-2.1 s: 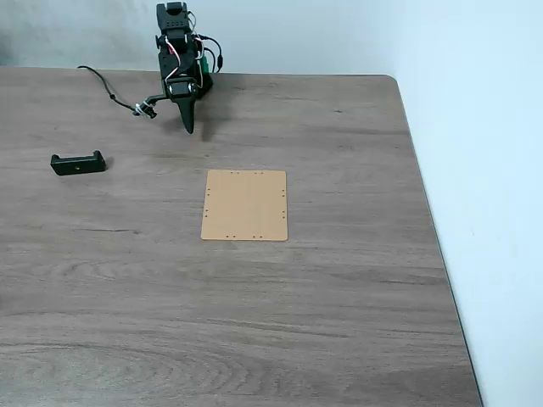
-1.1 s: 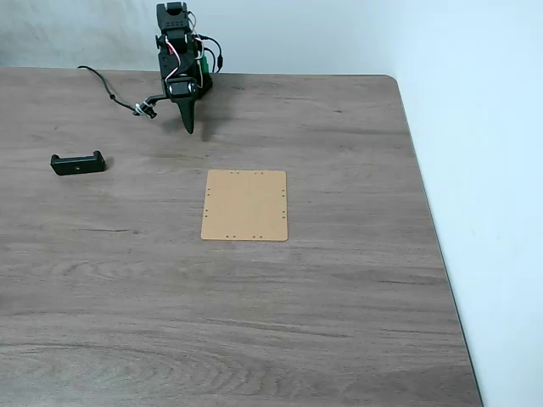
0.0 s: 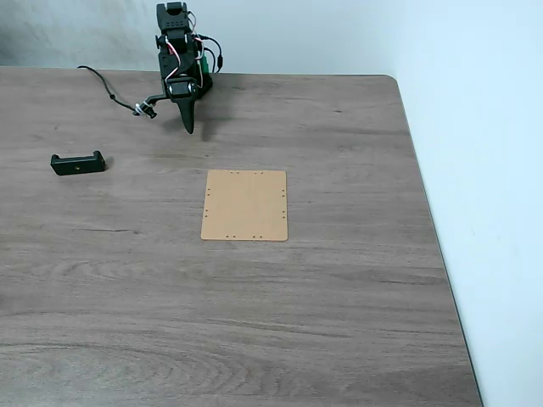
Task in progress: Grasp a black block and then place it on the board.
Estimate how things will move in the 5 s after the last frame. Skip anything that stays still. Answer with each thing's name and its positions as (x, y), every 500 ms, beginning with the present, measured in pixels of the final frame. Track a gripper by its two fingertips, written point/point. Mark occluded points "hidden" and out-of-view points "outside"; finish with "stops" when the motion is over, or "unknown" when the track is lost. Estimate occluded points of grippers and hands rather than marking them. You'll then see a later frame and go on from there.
gripper: (190, 135)/(190, 135) (190, 135)/(190, 135) (190, 135)/(190, 135) (183, 137)/(183, 137) (155, 127)/(156, 129) (115, 127)/(115, 134) (84, 132)/(83, 140) (70, 143)/(68, 152) (68, 155)/(66, 164) (71, 163)/(69, 172) (66, 164)/(66, 164)

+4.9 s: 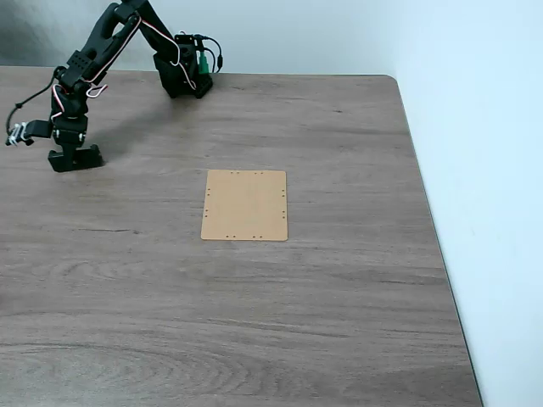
black block: (76, 159) (80, 150) (173, 151) (215, 166) (227, 177) (233, 186) (236, 189) (241, 196) stops
gripper: (68, 165)/(68, 165) (71, 157)/(71, 157) (169, 160)/(169, 160) (217, 175)/(217, 175) (225, 189)/(225, 189) (232, 194)/(232, 194) (235, 197)/(236, 197) (233, 198)/(241, 204) (225, 191)/(233, 194) (181, 148)/(181, 148) (180, 134)/(180, 134)

